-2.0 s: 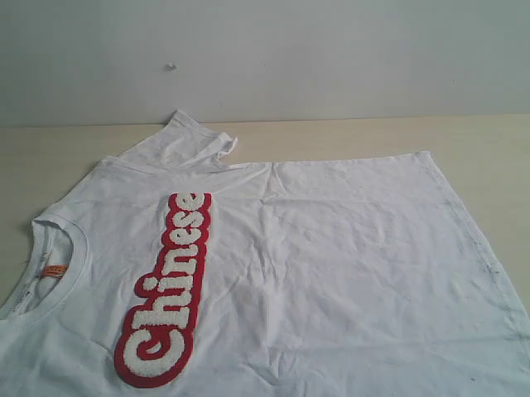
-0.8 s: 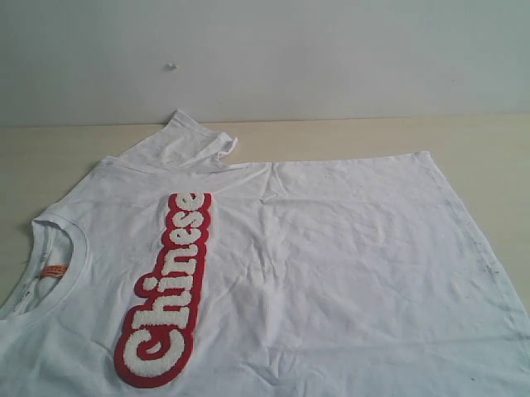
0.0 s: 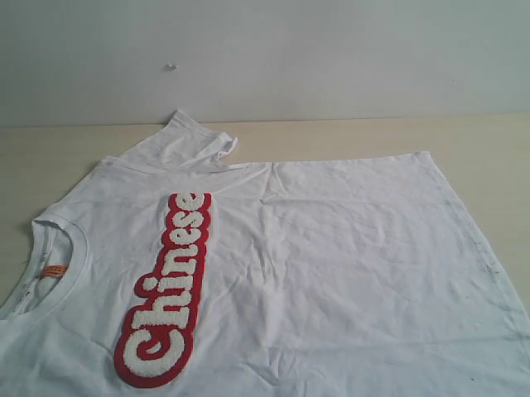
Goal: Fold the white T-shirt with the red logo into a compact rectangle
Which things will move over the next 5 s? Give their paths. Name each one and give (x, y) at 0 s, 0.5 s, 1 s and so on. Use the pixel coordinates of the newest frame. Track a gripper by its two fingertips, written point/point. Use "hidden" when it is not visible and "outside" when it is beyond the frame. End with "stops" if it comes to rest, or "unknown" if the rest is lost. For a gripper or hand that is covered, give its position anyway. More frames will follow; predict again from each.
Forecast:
robot's left gripper: outside outside outside (67, 86)/(67, 87) (66, 216)/(65, 217) (82, 202)/(53, 266) (83, 210)/(55, 280) (80, 214)/(46, 284) (62, 225)/(34, 291) (76, 239)/(44, 301) (71, 239)/(39, 297)
robot's right gripper: outside outside outside (517, 35)/(517, 35) (462, 204)/(462, 204) (447, 230)/(434, 184) (424, 231)/(414, 178) (450, 261)/(425, 201) (449, 263)/(423, 204) (446, 261)/(417, 202) (445, 265)/(416, 208)

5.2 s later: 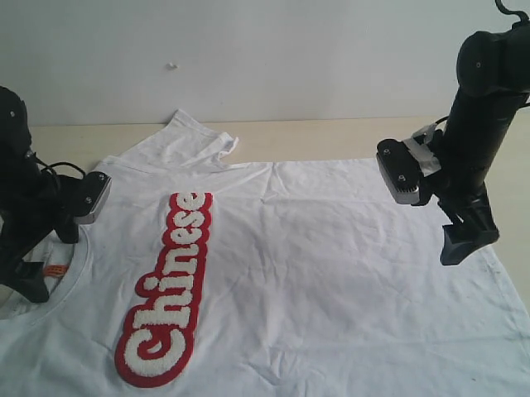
white T-shirt with red logo: (265, 277) (265, 277) (265, 277) (266, 278) (266, 279) (263, 281) (244, 259) (228, 215) (226, 186) (228, 194) (229, 185)
robot's left gripper: (75, 244)/(45, 300) (78, 241)/(50, 298) (79, 240)/(52, 296) (79, 240)/(53, 296) (76, 254)/(68, 277) (73, 259)/(72, 261) (45, 212)/(45, 214) (30, 139)/(30, 141) (6, 81)/(7, 84) outside outside
robot's right gripper: (444, 264)/(416, 207) (462, 261)/(435, 204) (459, 292)/(438, 232) (460, 299)/(441, 241) (451, 269)/(450, 266) (452, 269)/(451, 266) (466, 209)/(465, 207) (494, 118)/(494, 116) outside outside outside

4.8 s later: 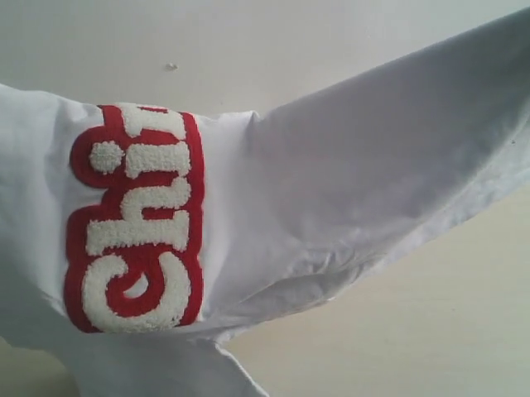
white T-shirt with red logo: (225, 207) (235, 152) (222, 152) (223, 184) (223, 216) (224, 248) (222, 250) stops
robot's left gripper: outside outside outside outside (43, 167)/(44, 169) (76, 171)/(77, 172) (78, 169)/(79, 170) (78, 167)/(79, 168) (70, 161)/(87, 177) (31, 123)/(69, 149) (39, 160)/(44, 162)
robot's right gripper: outside outside outside outside (456, 165)/(457, 163) (431, 172)/(439, 157) (421, 170)/(442, 144) (428, 167)/(428, 166) (428, 168)/(429, 168) (428, 173)/(428, 172) (418, 178)/(418, 177)

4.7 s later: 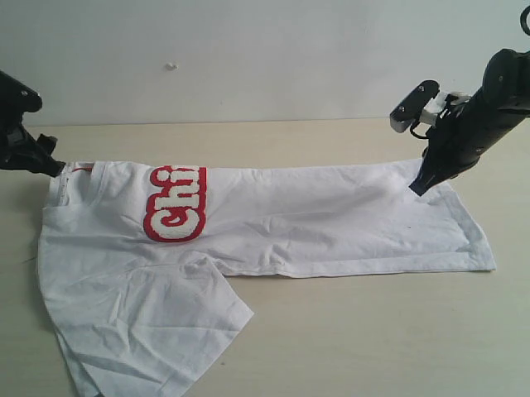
white T-shirt with red logo: (219, 253) (219, 251) (218, 248) (216, 247) (214, 247) (215, 250) (215, 250) (215, 250) (217, 249) (232, 235) (247, 221)
robot's left gripper: (14, 120)/(55, 143) (64, 189)/(64, 190) (115, 243)/(116, 244) (105, 238)/(105, 238) (90, 240)/(110, 246) (55, 281)/(92, 273) (30, 355)/(76, 336) (61, 332)/(100, 309) (126, 358)/(128, 356) (160, 181)/(161, 179) (134, 190)/(147, 167)
robot's right gripper: (424, 174)/(424, 174) (400, 189)/(400, 188) (393, 199)/(393, 199) (414, 225)/(414, 225) (428, 224)/(428, 224) (419, 185)/(419, 184) (409, 168)/(410, 168) stops

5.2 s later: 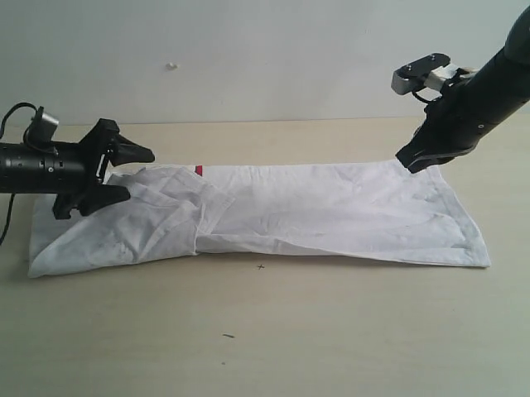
white T-shirt with red logo: (253, 215) (253, 214) (253, 214) (253, 214) (247, 220) (257, 216) (300, 211) (333, 230) (354, 235) (354, 237) (364, 241)
robot's left gripper: (131, 192)/(153, 156) (108, 150)/(123, 130) (11, 186)/(49, 168) (25, 234)/(61, 217) (109, 251)/(116, 247) (48, 141)/(50, 139) (246, 116)/(250, 114) (380, 178)/(385, 177) (377, 183)/(444, 176) (301, 204)/(353, 219) (302, 258)/(323, 269)
robot's right gripper: (406, 167)/(406, 167) (406, 169)/(406, 169) (406, 172)/(406, 172) (406, 176)/(406, 175) (406, 176)/(406, 176) (415, 175)/(415, 175) (415, 175)/(415, 174) (414, 174)/(415, 173) (416, 161)/(416, 161) (419, 165)/(419, 165) (416, 214)/(416, 214)

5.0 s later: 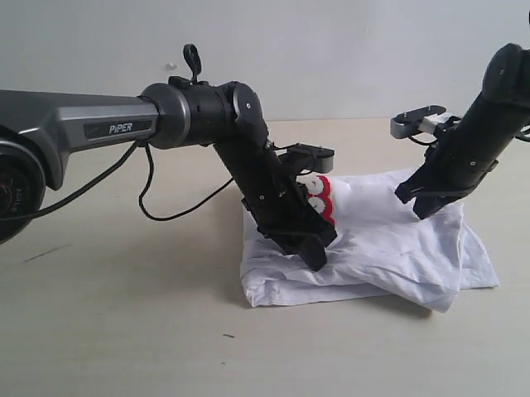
white T-shirt with red logo: (364, 241) (359, 244) (321, 250) (261, 258) (256, 248) (251, 239) (247, 232) stops
robot's left gripper: (302, 258)/(323, 269) (291, 265)/(323, 284) (246, 284)/(277, 304) (179, 293)/(215, 295) (177, 242)/(211, 250) (197, 230)/(198, 231) (135, 153)/(136, 153) (85, 201)/(85, 201) (79, 205)/(80, 205) (78, 200)/(78, 200) (78, 200)/(78, 200)
robot's right gripper: (416, 214)/(416, 214) (413, 211)/(413, 211) (420, 154)/(420, 154) (419, 152)/(419, 152) (416, 158)/(416, 158) (418, 150)/(418, 150) (432, 70)/(433, 70) (418, 129)/(418, 129) (354, 227)/(368, 226) (306, 230)/(340, 237) (305, 230)/(340, 248)

